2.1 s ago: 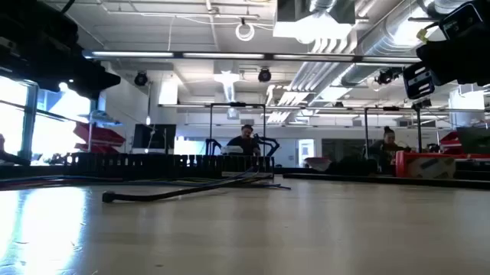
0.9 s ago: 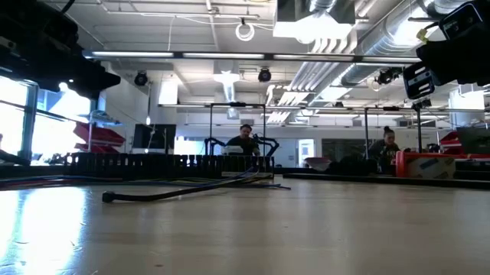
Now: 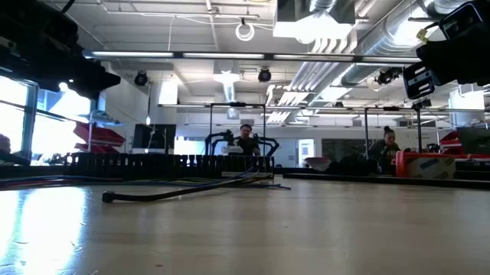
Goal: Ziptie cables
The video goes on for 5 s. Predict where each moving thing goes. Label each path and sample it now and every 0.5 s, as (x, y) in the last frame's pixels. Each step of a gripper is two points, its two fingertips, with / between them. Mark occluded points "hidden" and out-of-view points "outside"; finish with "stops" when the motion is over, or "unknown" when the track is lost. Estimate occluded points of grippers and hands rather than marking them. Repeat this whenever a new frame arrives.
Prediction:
multicolored wire bundle: (138, 183) (138, 183) (138, 183) (138, 183) (138, 183) (138, 183) (138, 183) (138, 183) (139, 171) (149, 150) (175, 115)
black zip tie: (181, 192) (181, 192) (181, 192) (181, 192) (181, 192) (181, 192) (181, 192) (181, 192) (183, 191) (193, 192) (214, 194)
robot's left gripper: (118, 80)/(104, 73) (120, 80)/(107, 73) (128, 62)/(120, 54) (131, 46)/(131, 36) (122, 25)/(118, 10) (120, 31)/(116, 18) (117, 65)/(114, 50) (120, 59)/(113, 44) (113, 8)/outside outside (58, 72)/(36, 56)
robot's right gripper: (418, 52)/(418, 52) (390, 30)/(390, 30) (364, 33)/(364, 34) (208, 50)/(211, 55) (25, 79)/(47, 89) (26, 131)/(49, 132) (91, 185)/(103, 178) (114, 184)/(127, 180) (128, 206)/(129, 205) (160, 94)/(160, 94) (202, 68)/(202, 68)

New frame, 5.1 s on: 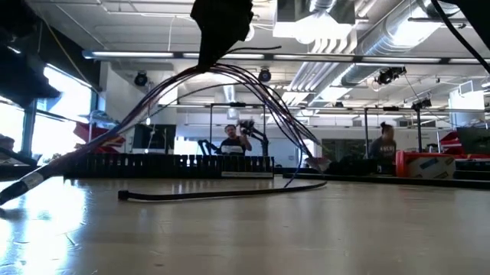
multicolored wire bundle: (180, 108) (193, 106) (203, 104) (205, 101) (205, 100) (194, 104) (181, 111) (176, 111) (168, 96) (161, 81) (151, 71)
black zip tie: (218, 194) (218, 194) (218, 194) (223, 196) (232, 198) (263, 194) (300, 189) (312, 189) stops
robot's left gripper: (56, 93)/(36, 77) (89, 121)/(75, 103) (138, 149)/(130, 132) (163, 147)/(156, 135) (173, 46)/(173, 46) (178, 23)/(178, 23) (172, 8)/(172, 8) (168, 1)/(168, 1) outside outside outside
robot's right gripper: (204, 69)/(204, 69) (210, 66)/(210, 66) (220, 61)/(220, 61) (234, 60)/(234, 60) (222, 95)/(222, 87) (236, 9)/(240, 9) (224, 10)/(233, 12) (186, 42)/(207, 44) (207, 51)/(208, 51) outside outside

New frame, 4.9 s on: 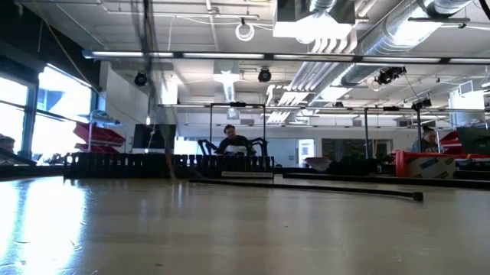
multicolored wire bundle: (155, 69) (134, 79) (134, 80) (154, 71) (199, 65) (218, 77) (219, 80) (219, 82) (203, 72) (162, 42) (164, 102)
robot's left gripper: outside outside outside outside (195, 33)/(196, 33) (195, 15)/(196, 10) outside (238, 11)/(255, 4) (246, 49)/(248, 48) (179, 45)/(179, 45) (109, 126)/(109, 126)
robot's right gripper: outside outside outside outside outside outside outside outside outside outside (334, 111)/(334, 111)

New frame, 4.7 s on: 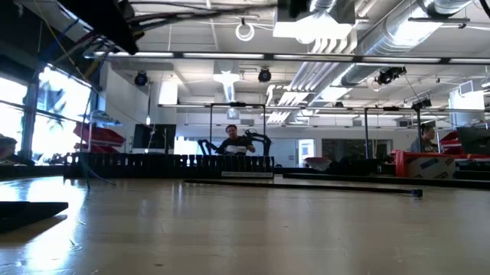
multicolored wire bundle: (145, 31) (176, 149) (195, 189) stops
black zip tie: (306, 186) (306, 186) (306, 186) (302, 186) (297, 186) (297, 185) (301, 184) (304, 183) (297, 180) (291, 172) (283, 148)
robot's left gripper: (135, 55)/(135, 55) (131, 170)/(130, 170) (70, 141)/(55, 134) outside (101, 167)/(96, 172) (185, 167)/(185, 168) (201, 141)/(201, 142) (172, 116)/(170, 116) (221, 140)/(208, 141) (265, 142)/(260, 148) (285, 138)/(281, 144)
robot's right gripper: (295, 22)/(295, 22) (363, 153)/(363, 153) (391, 181)/(390, 179) (389, 177)/(382, 169) (368, 164)/(368, 159) (371, 192)/(371, 192) (327, 165)/(327, 165) (330, 182)/(319, 172) (312, 184)/(309, 181) (275, 146)/(275, 146) (265, 106)/(265, 106)

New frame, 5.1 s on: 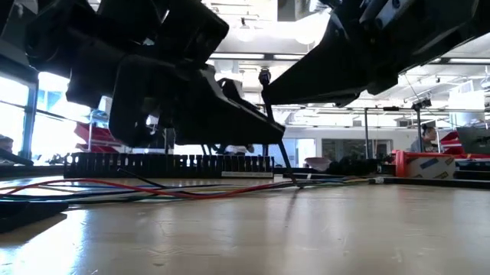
black zip tie: (282, 144) (294, 136) (307, 128) (308, 125) (306, 123) (303, 127) (300, 134) (300, 133) (300, 132) (301, 128) (302, 120)
robot's left gripper: (289, 134)/(285, 138) (297, 113)/(297, 113) (290, 133)/(290, 133) (296, 126)/(296, 126) (320, 104)/(323, 100) (327, 107)/(328, 107) (323, 126)/(323, 126) (321, 131)/(321, 131) (324, 124)/(324, 124) (324, 125)/(325, 122) (325, 120)/(326, 117)
robot's right gripper: (263, 100)/(263, 100) (269, 87)/(269, 87) (314, 81)/(314, 81) (306, 55)/(306, 55) (301, 64)/(301, 64) (305, 63)/(305, 63) (310, 30)/(310, 30) (282, 76)/(282, 76) (287, 70)/(287, 70) (290, 70)/(290, 70) (294, 52)/(294, 52)

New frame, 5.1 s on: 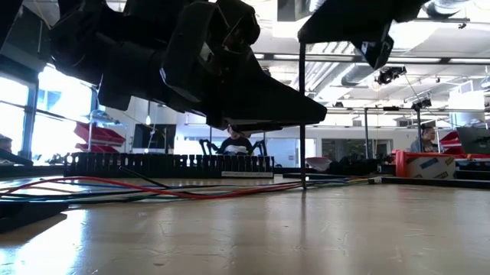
black zip tie: (302, 118) (304, 119) (306, 120) (308, 121) (308, 123) (310, 128) (310, 127) (311, 124) (310, 124) (336, 131) (361, 164)
robot's left gripper: (325, 120)/(326, 117) (324, 123)/(325, 120) (325, 121)/(326, 118) (331, 100)/(330, 93) (324, 126)/(324, 125) (324, 125)/(324, 125) (323, 127)/(323, 127) (330, 105)/(332, 95) (330, 102)/(330, 102) (326, 114)/(326, 113) (326, 105)/(321, 103)
robot's right gripper: (296, 41)/(296, 41) (283, 26)/(283, 26) (294, 43)/(294, 43) (295, 52)/(295, 52) (318, 48)/(318, 52) (302, 68)/(306, 95) (299, 76)/(299, 77) (300, 78)/(300, 78) (301, 79)/(301, 80) (316, 36)/(317, 43) (326, 29)/(325, 33)

